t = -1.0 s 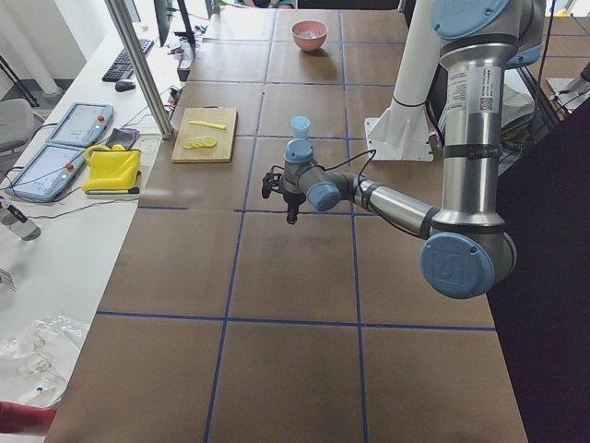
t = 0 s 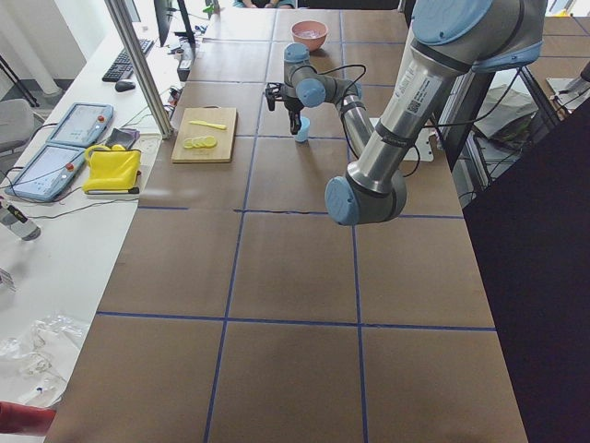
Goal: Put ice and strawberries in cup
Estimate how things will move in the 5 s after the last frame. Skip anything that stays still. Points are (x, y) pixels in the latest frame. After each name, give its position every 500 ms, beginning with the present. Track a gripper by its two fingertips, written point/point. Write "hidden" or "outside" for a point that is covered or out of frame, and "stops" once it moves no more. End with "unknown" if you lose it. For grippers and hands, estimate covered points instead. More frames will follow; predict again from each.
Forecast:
black robot gripper: (294, 135)/(296, 132) (298, 127)/(300, 124) (302, 121)/(303, 118) (301, 135)/(302, 132) (295, 157)/(296, 155) (261, 229)/(264, 225) (227, 301)/(233, 296) (246, 332)/(248, 326) (253, 340)/(255, 334) (257, 344)/(259, 337) (261, 346)/(263, 339)

